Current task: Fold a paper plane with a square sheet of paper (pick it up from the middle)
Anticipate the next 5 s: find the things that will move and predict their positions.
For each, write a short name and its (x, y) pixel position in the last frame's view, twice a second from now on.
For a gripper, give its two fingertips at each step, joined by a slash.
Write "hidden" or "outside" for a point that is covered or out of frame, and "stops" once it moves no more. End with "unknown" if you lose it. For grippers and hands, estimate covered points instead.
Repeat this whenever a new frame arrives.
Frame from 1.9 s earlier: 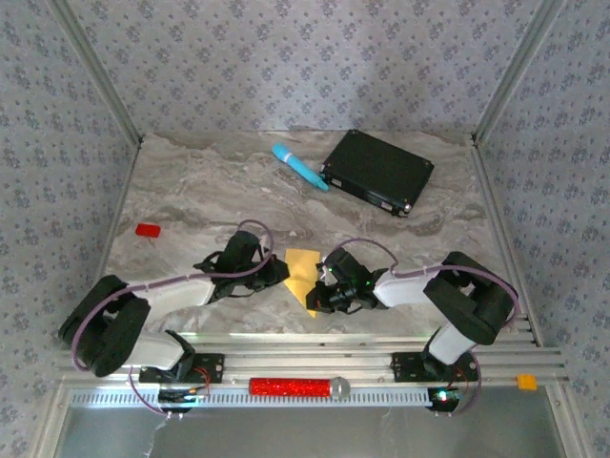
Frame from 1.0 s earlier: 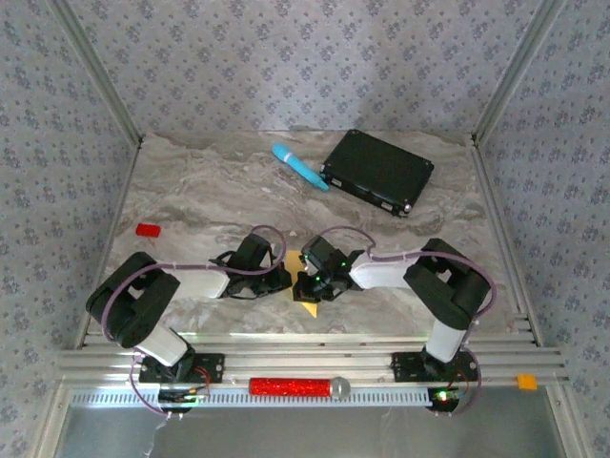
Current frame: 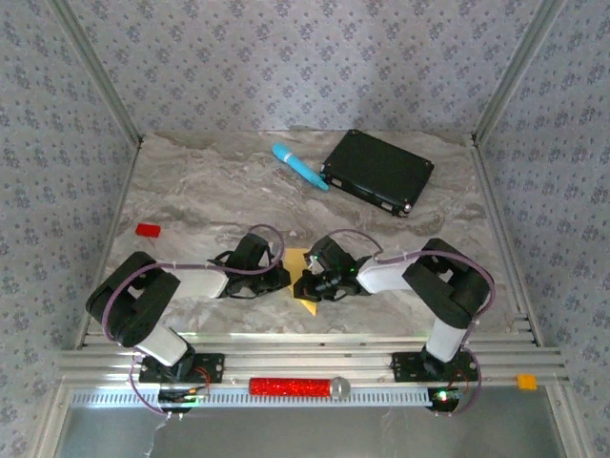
robot's left gripper: (289, 282)/(289, 282) (289, 282)/(289, 282) (278, 279)/(285, 275) (266, 272)/(275, 264) (268, 272)/(277, 263) (271, 271)/(282, 258) (284, 264)/(292, 254) (292, 256)/(292, 256) (292, 256)/(295, 253) (297, 254)/(301, 249) (298, 255)/(301, 250)
robot's right gripper: (295, 296)/(295, 297) (311, 312)/(313, 312) (317, 291)/(328, 294) (305, 284)/(312, 286) (310, 283)/(312, 284) (316, 280)/(317, 280) (318, 279)/(319, 279) (321, 278)/(327, 281) (328, 283)/(338, 279) (312, 295)/(322, 285) (314, 292)/(320, 286)

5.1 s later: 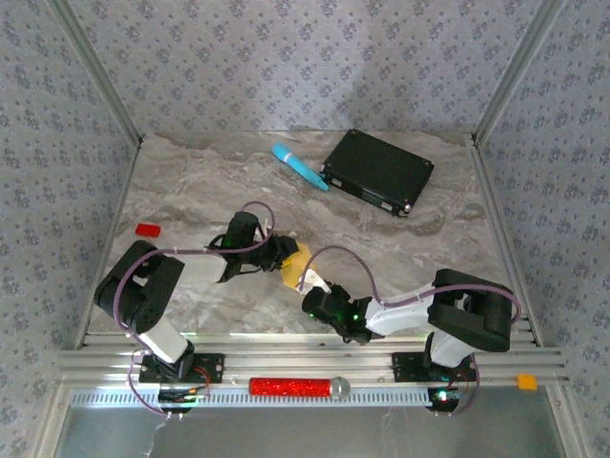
yellow folded paper: (300, 270) (300, 270) (298, 270) (295, 269) (290, 271) (286, 271) stops
robot's left gripper: (298, 255)/(301, 250) (299, 252)/(302, 248) (298, 252)/(301, 248) (283, 254)/(292, 242) (275, 253)/(285, 241) (276, 253)/(282, 246) (285, 257)/(286, 255) (289, 261)/(290, 260) stops
robot's right gripper: (313, 290)/(319, 285) (315, 290)/(319, 286) (316, 288)/(317, 287) (315, 287)/(316, 286) (312, 288)/(312, 288) (305, 286)/(306, 286) (302, 285)/(302, 285) (299, 286)/(301, 285) stops

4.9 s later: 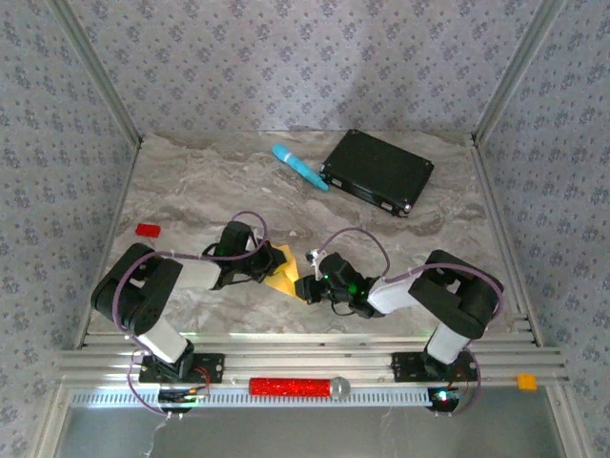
robot's left gripper: (288, 261)/(288, 261) (288, 261)/(288, 261) (285, 260)/(287, 258) (272, 262)/(274, 259) (279, 264)/(280, 262) (286, 261)/(287, 260) (285, 263)/(286, 262) stops

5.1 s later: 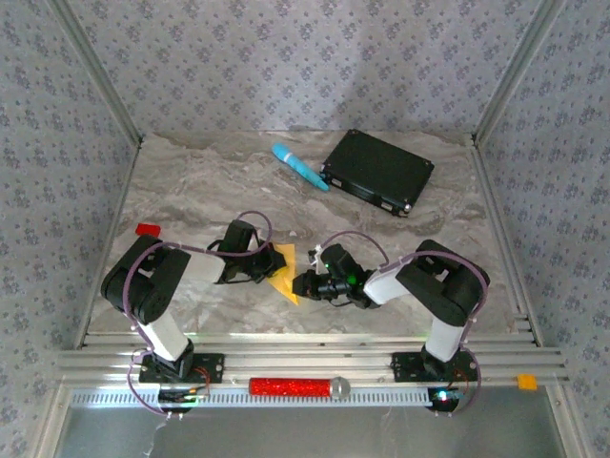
robot's right gripper: (291, 289)/(293, 290) (293, 295)/(296, 296) (295, 298)/(297, 298) (298, 301)/(298, 301) (298, 303)/(299, 303) (300, 306)/(300, 306) (303, 295)/(303, 295) (286, 284)/(286, 284) (289, 289)/(289, 289) (297, 295)/(297, 295) (286, 286)/(287, 286)

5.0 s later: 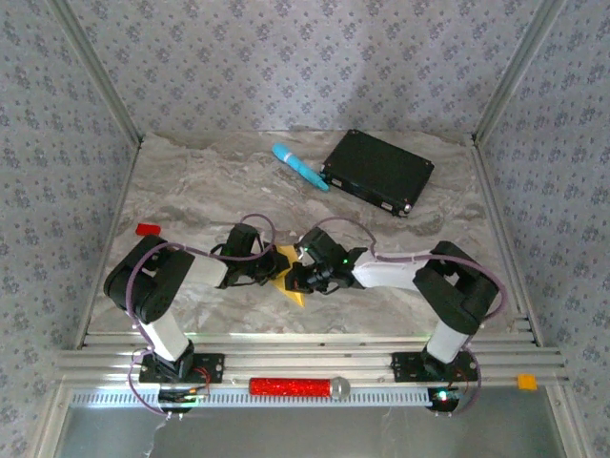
robot's left gripper: (290, 267)/(291, 266) (290, 267)/(291, 267) (290, 267)/(291, 267) (291, 267)/(291, 266) (292, 270)/(292, 270) (292, 269)/(292, 269) (291, 269)/(291, 269) (294, 275)/(294, 275) (283, 268)/(283, 268) (271, 256)/(271, 256) (286, 258)/(286, 258)
robot's right gripper: (286, 287)/(287, 287) (296, 300)/(296, 300) (303, 305)/(303, 305) (292, 280)/(292, 280) (299, 289)/(299, 289) (287, 281)/(288, 281) (292, 289)/(292, 289) (296, 293)/(296, 293) stops

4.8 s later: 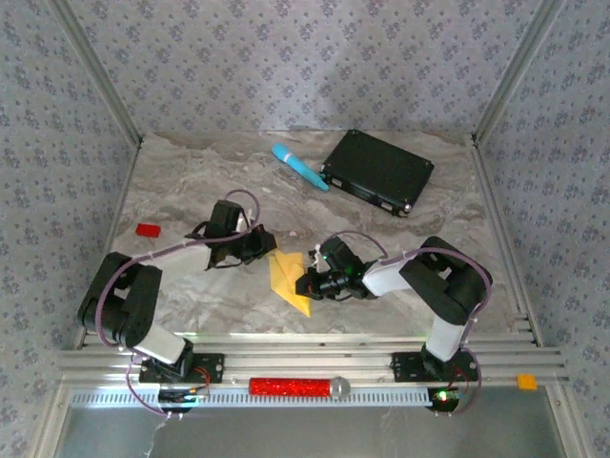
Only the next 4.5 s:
robot's left gripper: (277, 246)/(277, 246) (283, 260)/(284, 260) (267, 247)/(267, 247) (290, 262)/(290, 262) (289, 268)/(289, 268) stops
robot's right gripper: (296, 293)/(296, 293) (296, 293)/(296, 293) (296, 293)/(296, 293) (297, 294)/(297, 294) (295, 287)/(295, 287) (298, 289)/(299, 289) (293, 285)/(293, 285) (304, 299)/(305, 299) (317, 313)/(321, 315) (317, 310)/(327, 315)

